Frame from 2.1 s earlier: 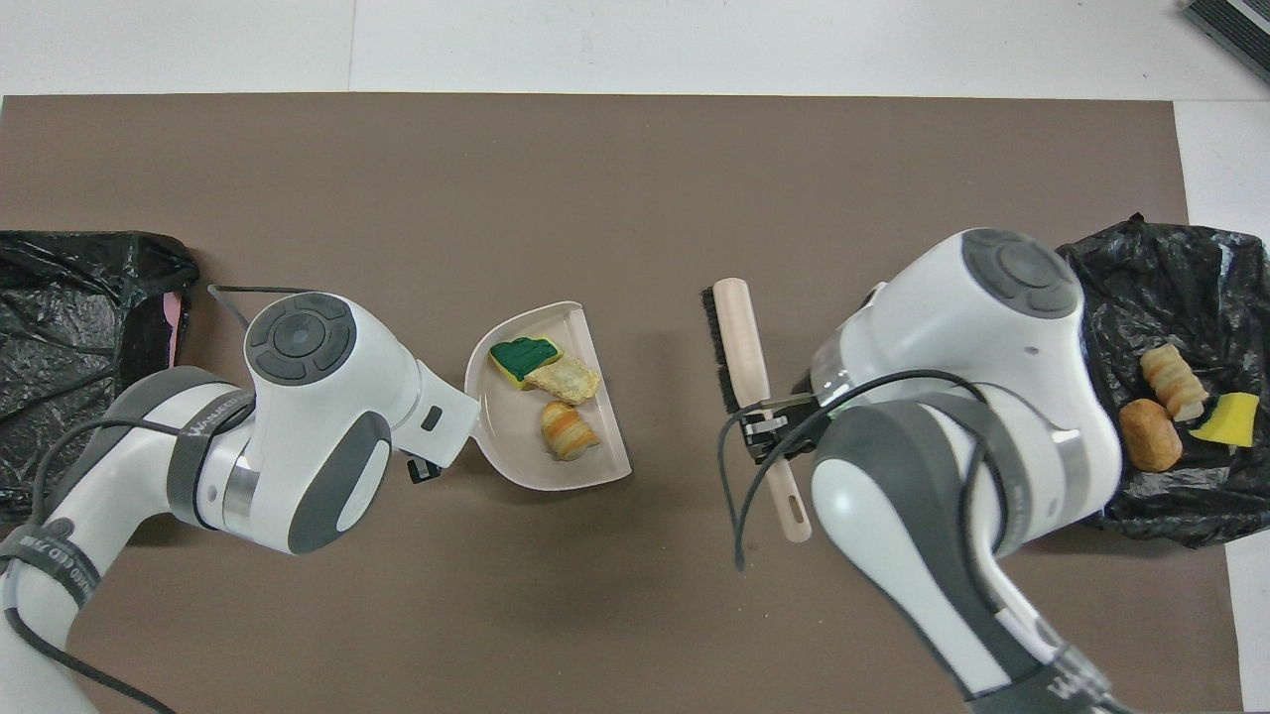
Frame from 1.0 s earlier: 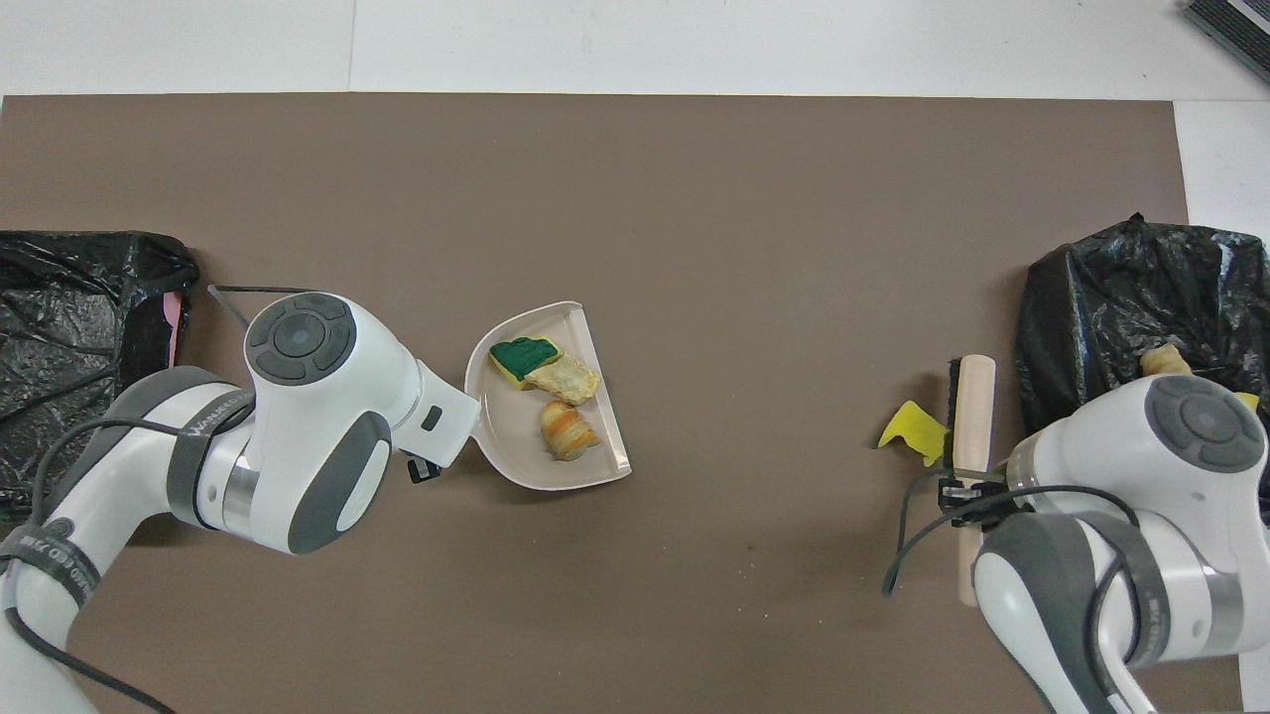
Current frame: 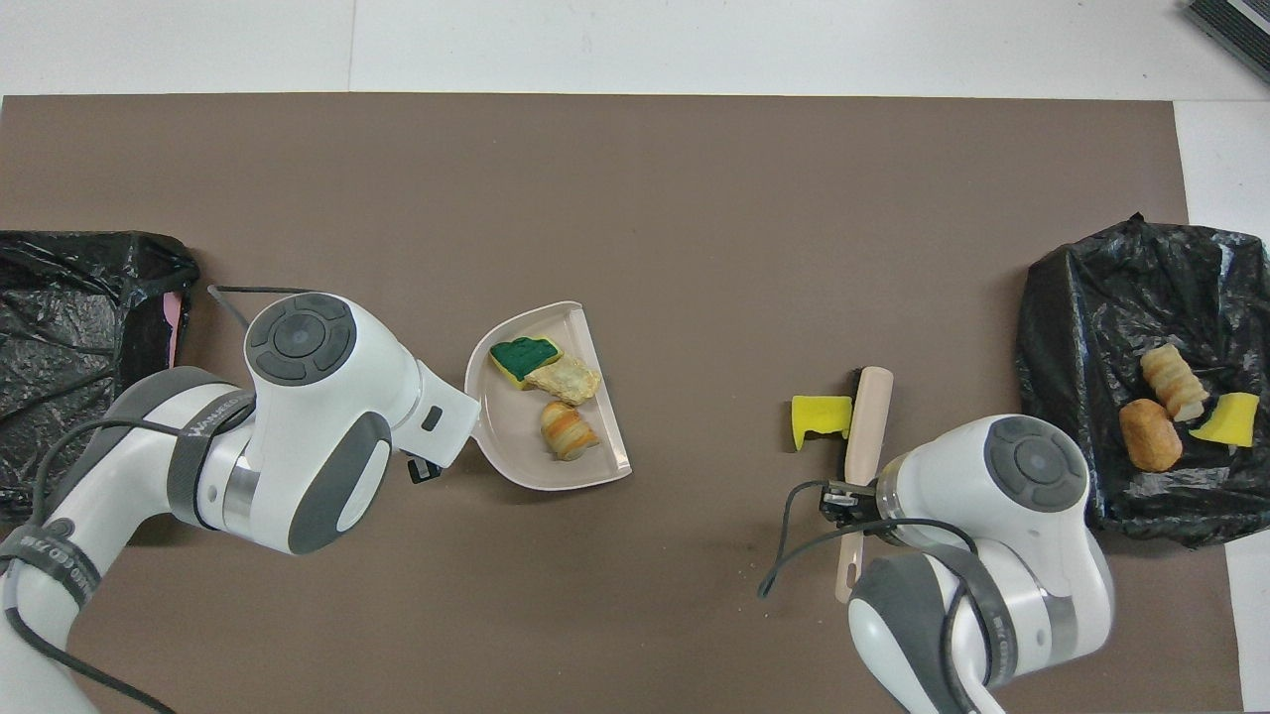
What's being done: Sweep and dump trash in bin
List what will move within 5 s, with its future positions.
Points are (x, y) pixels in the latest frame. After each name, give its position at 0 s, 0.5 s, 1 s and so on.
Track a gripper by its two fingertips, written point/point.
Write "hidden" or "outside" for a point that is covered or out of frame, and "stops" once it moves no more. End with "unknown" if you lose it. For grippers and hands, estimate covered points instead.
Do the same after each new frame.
beige dustpan: (528, 401) (528, 401) (528, 401) (527, 399) (520, 387) (491, 342) (425, 280) (317, 240) (183, 268) (40, 357) (14, 365)
beige hand brush: (861, 482) (790, 460) (700, 460) (631, 464) (684, 461) (708, 477) (685, 515) (649, 558) (637, 576) stops
yellow sponge piece: (822, 418) (752, 396) (659, 397) (574, 396) (585, 375) (555, 318) (482, 238) (369, 184) (290, 169) hidden hidden
green and yellow sponge: (524, 359) (524, 359) (518, 363) (518, 368) (519, 359) (483, 317) (409, 256) (295, 216) (161, 235) (25, 305) (3, 317)
pale bread piece: (566, 379) (566, 379) (545, 398) (516, 422) (511, 413) (484, 371) (421, 310) (317, 268) (244, 256) hidden hidden
striped orange croissant: (568, 430) (568, 430) (563, 440) (561, 451) (561, 436) (539, 385) (482, 313) (381, 260) (232, 280) (39, 373) (25, 394)
left gripper: (429, 416)/(435, 438) (429, 416)/(435, 438) (429, 416)/(435, 438) (429, 416)/(435, 437) (421, 415)/(429, 436) (387, 390)/(399, 411) (318, 349)/(334, 369) (210, 325)/(230, 344) (135, 325)/(157, 343) outside outside
right gripper: (841, 539)/(863, 543) (766, 518)/(788, 523) (685, 520)/(707, 522) (630, 526)/(651, 523) (685, 522)/(708, 519) (709, 540)/(732, 536) (683, 582)/(706, 579) (643, 626)/(667, 624) (635, 635)/(663, 633) (643, 618)/(685, 616) (769, 532)/(802, 542)

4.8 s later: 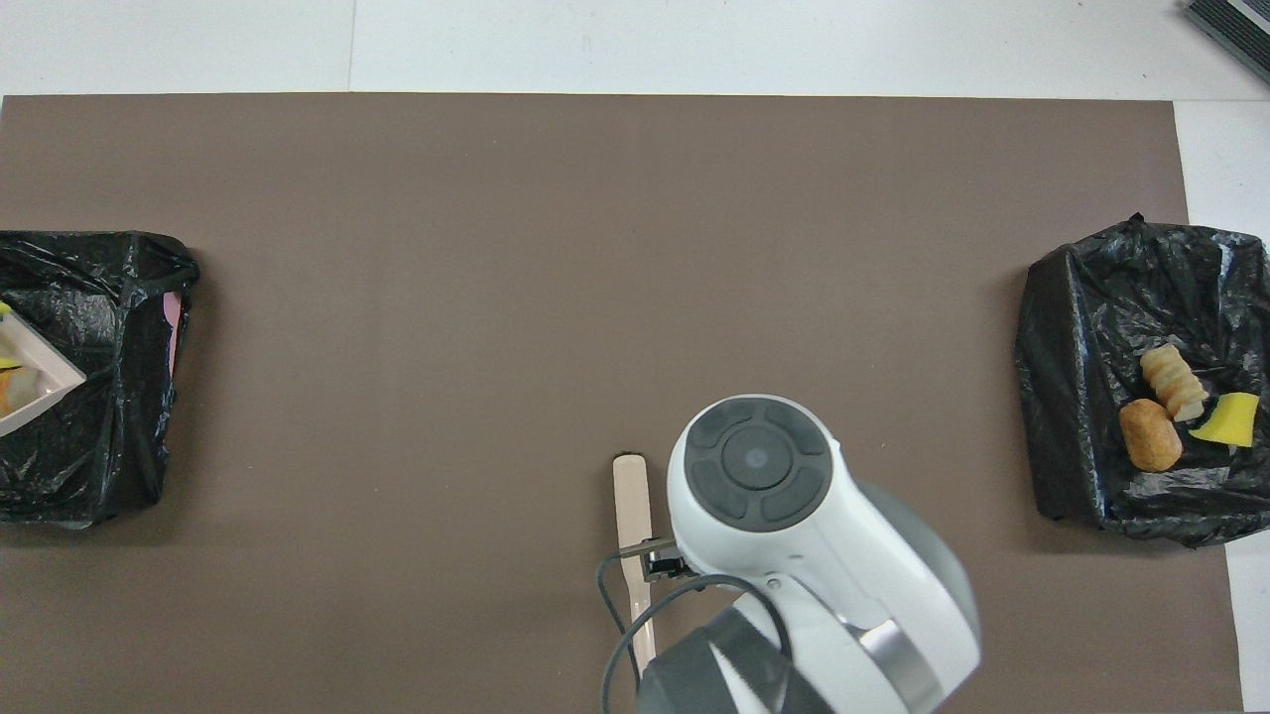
beige dustpan: (16, 373) (10, 353) (3, 356) hidden (10, 301) (48, 268) (281, 259) (488, 263) (608, 284) (636, 303) (640, 319)
yellow sponge piece: hidden (69, 343) (73, 353) (26, 315) (25, 294) hidden hidden hidden (26, 292) stops
green and yellow sponge: (2, 317) (4, 317) (14, 319) (31, 355) (37, 361) (38, 361) hidden hidden (38, 361) stops
striped orange croissant: (6, 389) (53, 403) (71, 416) (73, 418) (73, 418) (73, 418) hidden hidden (73, 418) stops
left gripper: outside outside outside outside outside outside outside (398, 345)/(420, 361) (566, 370)/(590, 376) (616, 385)/(639, 387) (622, 395)/(646, 397)
right gripper: (645, 615)/(689, 613) (955, 407)/(971, 435) (1094, 346)/(1100, 374) (1112, 320)/(1114, 350) (1125, 314)/(1127, 344) stops

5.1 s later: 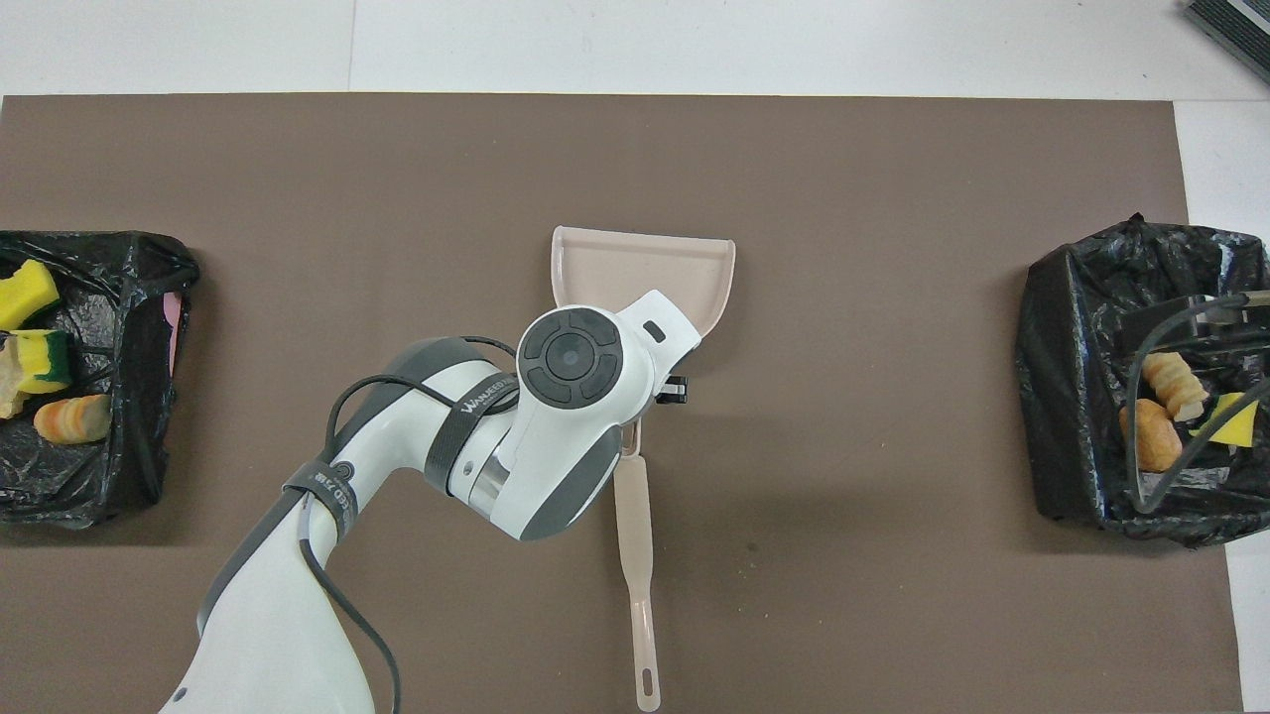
left gripper: (623, 397)/(647, 399) (609, 383)/(647, 390) (566, 290)/(568, 316) (444, 300)/(444, 327) (287, 324)/(285, 352) (196, 334)/(194, 364) (152, 334)/(150, 363) (128, 329)/(126, 357) (127, 329)/(125, 357) (136, 336)/(134, 364) (135, 345)/(133, 373)

